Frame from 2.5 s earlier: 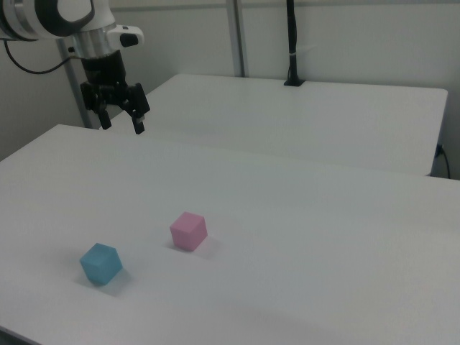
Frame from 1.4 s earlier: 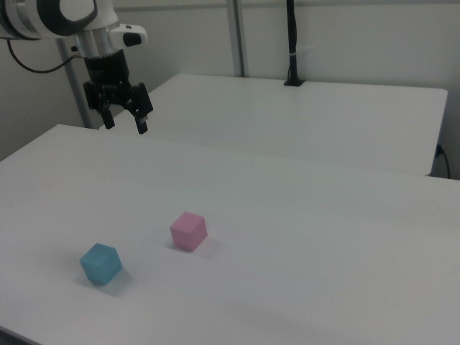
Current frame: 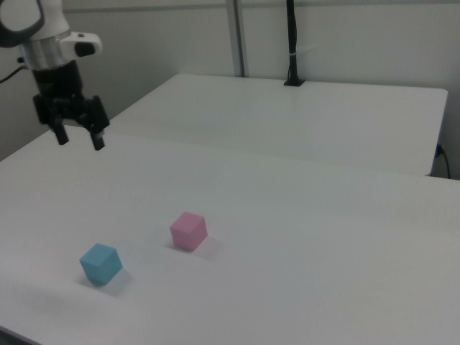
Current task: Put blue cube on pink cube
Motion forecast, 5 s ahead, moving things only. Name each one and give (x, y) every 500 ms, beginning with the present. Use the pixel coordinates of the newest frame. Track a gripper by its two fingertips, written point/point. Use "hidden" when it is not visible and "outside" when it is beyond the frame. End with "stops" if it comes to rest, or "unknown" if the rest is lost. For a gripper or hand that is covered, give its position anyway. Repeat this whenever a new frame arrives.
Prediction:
blue cube: (101, 264) (101, 264) (101, 264) (101, 264) (101, 264) (100, 263) (97, 259) (90, 237) (84, 216) (85, 192) (101, 165)
gripper: (101, 149)/(67, 144) (75, 170)/(40, 166) (90, 208)/(57, 203) (97, 237)/(69, 229) (105, 252)/(78, 243) (109, 263)/(82, 254) (108, 268)/(91, 262) (110, 266)/(93, 261) (101, 243)/(83, 238) (84, 191)/(67, 187) (96, 163)/(78, 159)

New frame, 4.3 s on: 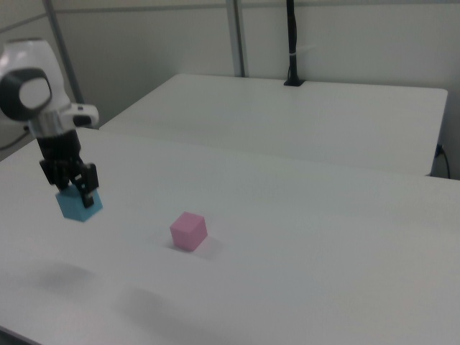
blue cube: (79, 201) (95, 174) (111, 149) (135, 145) (159, 157) (175, 185) (181, 198) (184, 206) (186, 211) stops
gripper: (91, 209)/(73, 205) (85, 172)/(67, 168) (122, 154)/(105, 150) (145, 150)/(128, 146) (173, 160)/(154, 156) (187, 193)/(169, 188) (196, 209)/(178, 204) (196, 215)/(178, 210) (197, 217)/(180, 212) (198, 218)/(177, 211) (199, 213)/(173, 204)

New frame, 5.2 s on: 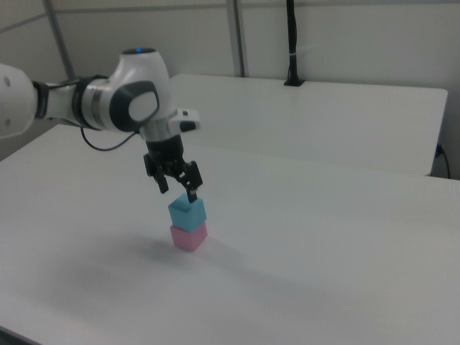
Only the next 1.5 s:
gripper: (193, 202)/(167, 194) (174, 167)/(146, 160) (159, 140)/(130, 135) (152, 134)/(123, 129)

